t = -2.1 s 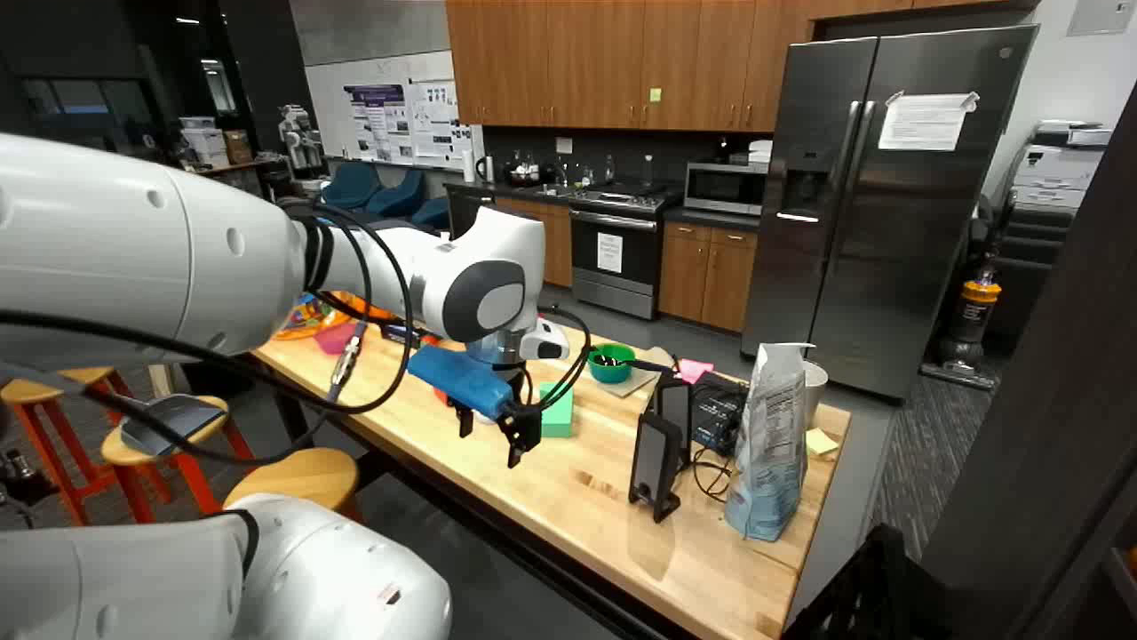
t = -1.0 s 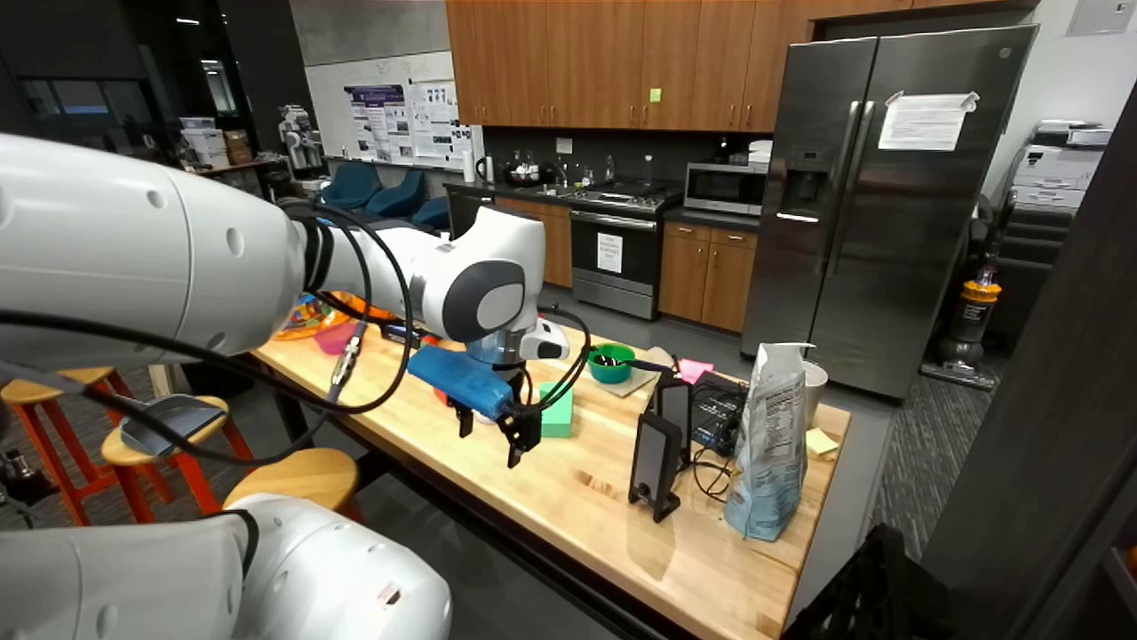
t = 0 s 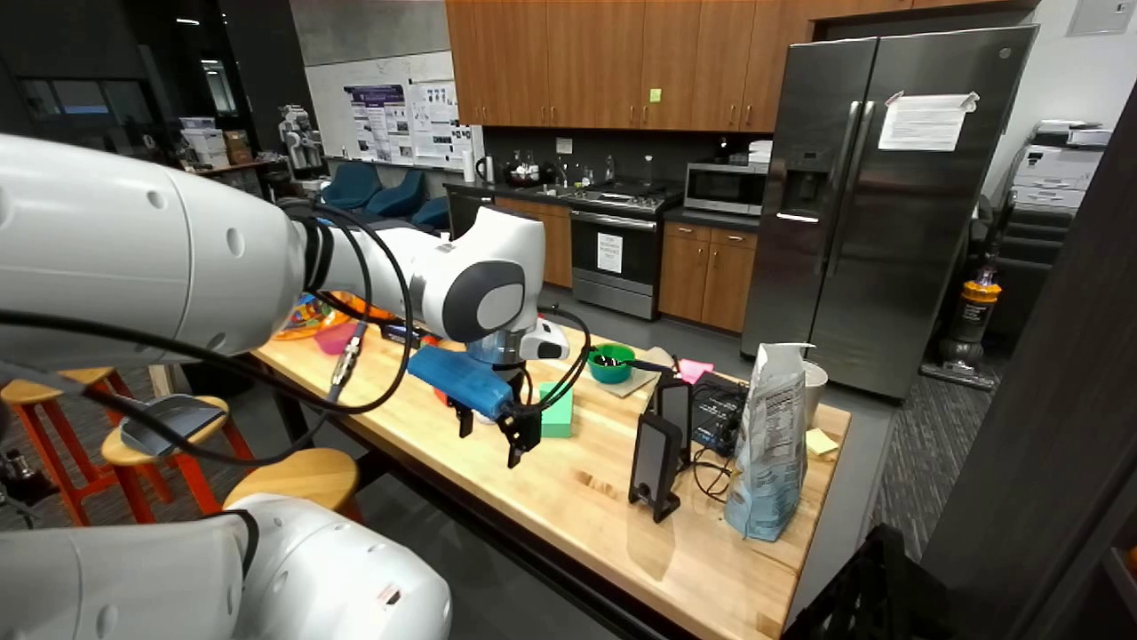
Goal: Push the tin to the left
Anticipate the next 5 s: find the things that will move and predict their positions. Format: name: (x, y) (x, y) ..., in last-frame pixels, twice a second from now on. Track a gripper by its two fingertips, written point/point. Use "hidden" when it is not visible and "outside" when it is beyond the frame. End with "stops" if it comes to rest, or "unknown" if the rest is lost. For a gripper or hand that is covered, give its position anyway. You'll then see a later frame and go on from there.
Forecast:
gripper: (513, 465)/(469, 438) (513, 465)/(469, 438) (514, 464)/(469, 437) (518, 454)/(469, 431) (520, 453)/(466, 435) (479, 431)/(426, 421) (469, 432)/(418, 423) (459, 455)/(407, 448) (467, 429)/(418, 428) (467, 434)/(420, 439) (474, 429)/(429, 438)

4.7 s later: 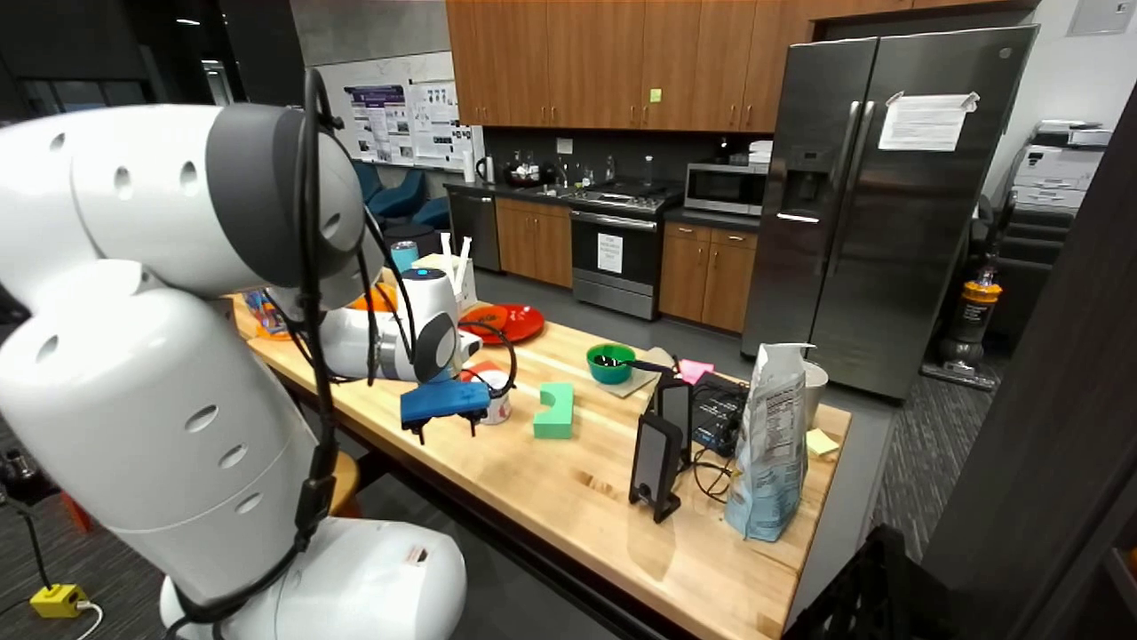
white tin with red label: (492, 402) (492, 402) (492, 402) (492, 402) (489, 389) (480, 382) (469, 377) (457, 372) stops
gripper: (472, 434)/(426, 442) (473, 427)/(429, 436) (477, 436)/(432, 444) (495, 417)/(455, 428) (507, 395)/(471, 409) (498, 385)/(463, 400) (482, 380)/(447, 394) (462, 374)/(426, 389) stops

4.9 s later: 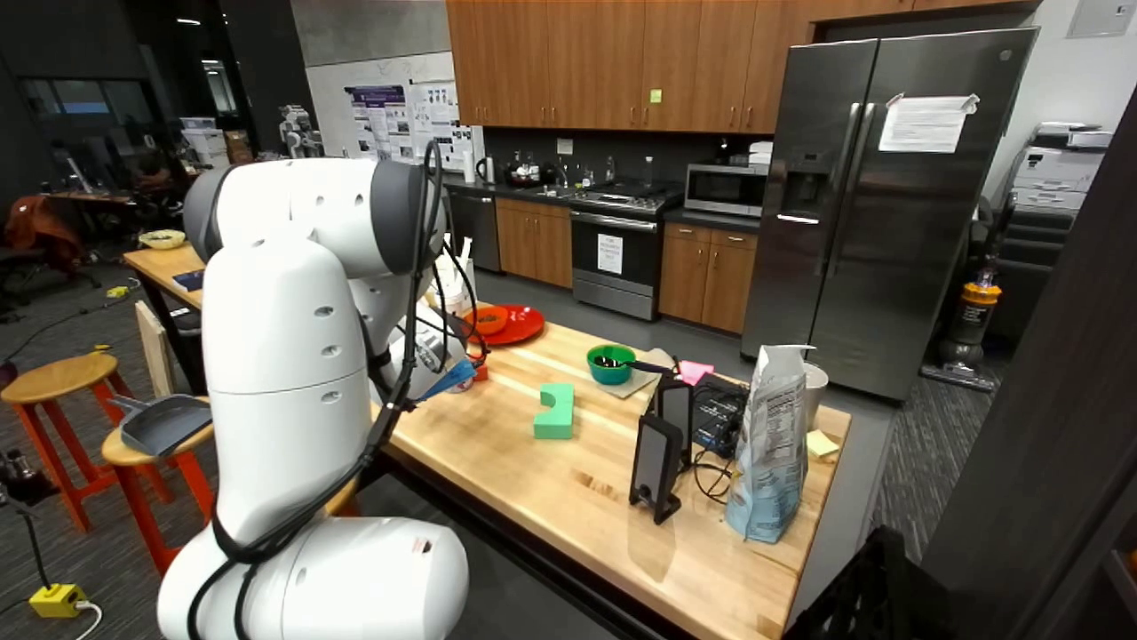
gripper: (462, 379)/(427, 396) (463, 380)/(429, 397) (465, 380)/(430, 394) (467, 377)/(432, 388) (466, 373)/(431, 385) (471, 364)/(438, 380) (469, 363)/(437, 380) (469, 368)/(435, 384) (470, 357)/(437, 371) (476, 340)/(444, 355) (477, 334)/(448, 349)

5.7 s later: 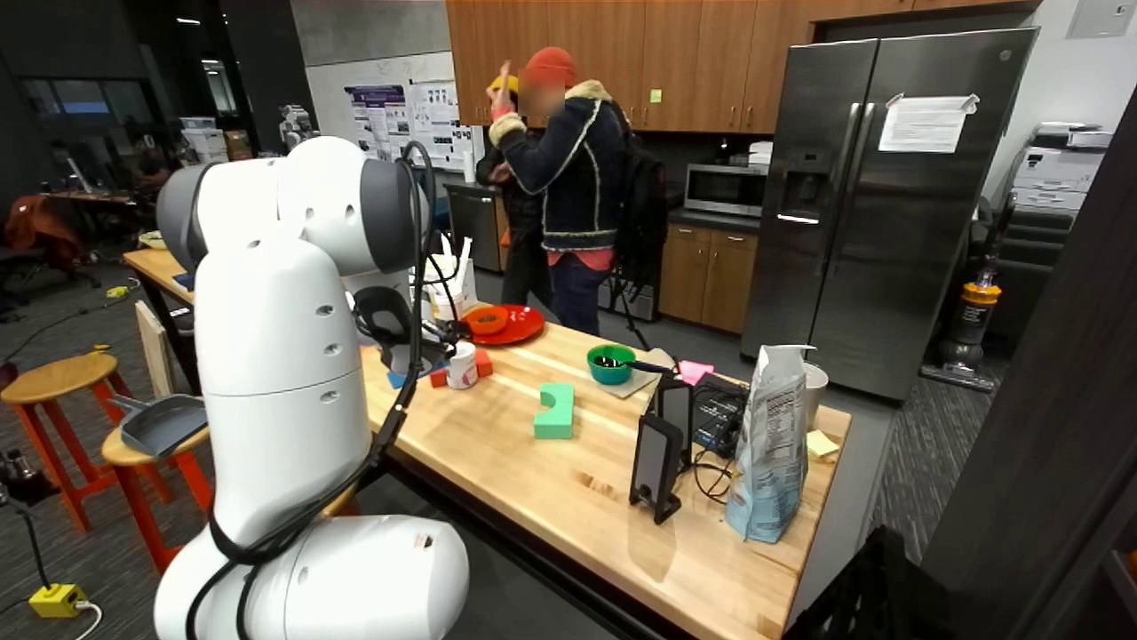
gripper: (471, 336)/(442, 348) (469, 340)/(439, 352) (468, 338)/(438, 351) (467, 338)/(438, 351) (466, 345)/(436, 358) (460, 351)/(428, 363) (455, 359)/(421, 368) (455, 355)/(421, 363) (465, 328)/(435, 338) (468, 311)/(442, 319) (470, 316)/(445, 320)

